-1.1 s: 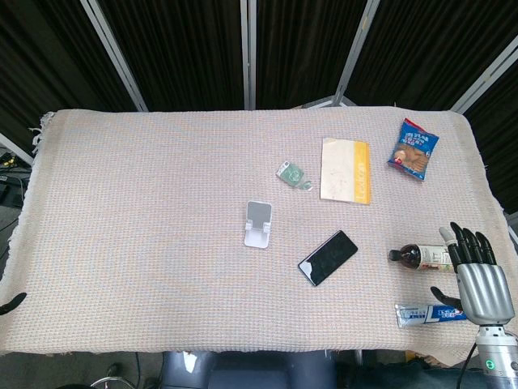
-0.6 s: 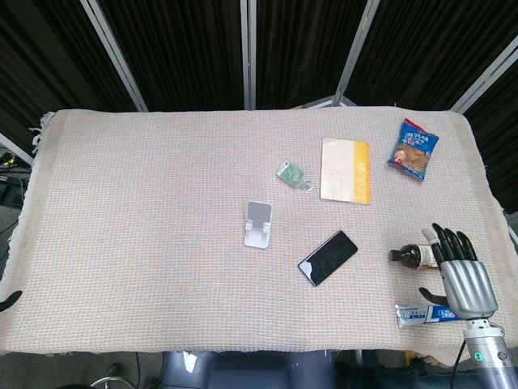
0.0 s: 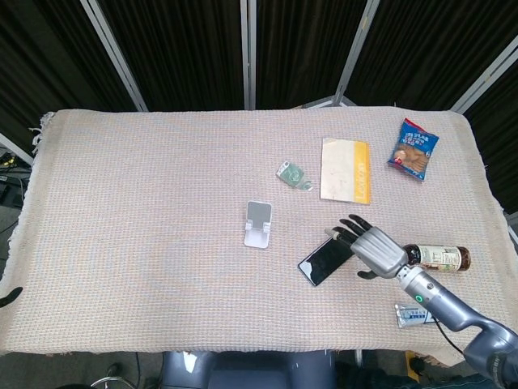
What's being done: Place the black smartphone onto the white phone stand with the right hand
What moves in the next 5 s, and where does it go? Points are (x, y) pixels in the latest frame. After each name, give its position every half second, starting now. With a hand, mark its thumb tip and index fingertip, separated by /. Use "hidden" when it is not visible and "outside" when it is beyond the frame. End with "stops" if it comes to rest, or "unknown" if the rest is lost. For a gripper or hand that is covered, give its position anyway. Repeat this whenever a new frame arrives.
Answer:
black smartphone: (328, 258) (328, 258) (328, 258) (330, 258) (322, 233) (287, 206) (270, 203) (267, 205) (266, 207) (261, 205) (258, 203)
right robot hand: (359, 274)/(326, 230) (342, 278)/(308, 254) (339, 271)/(306, 253) (338, 269)/(310, 254) (330, 246)/(301, 237) (299, 219)/(257, 223) (286, 211)/(246, 222) (283, 209)/(246, 222) (283, 210)/(246, 223) (278, 210)/(242, 225) (277, 208)/(242, 227)

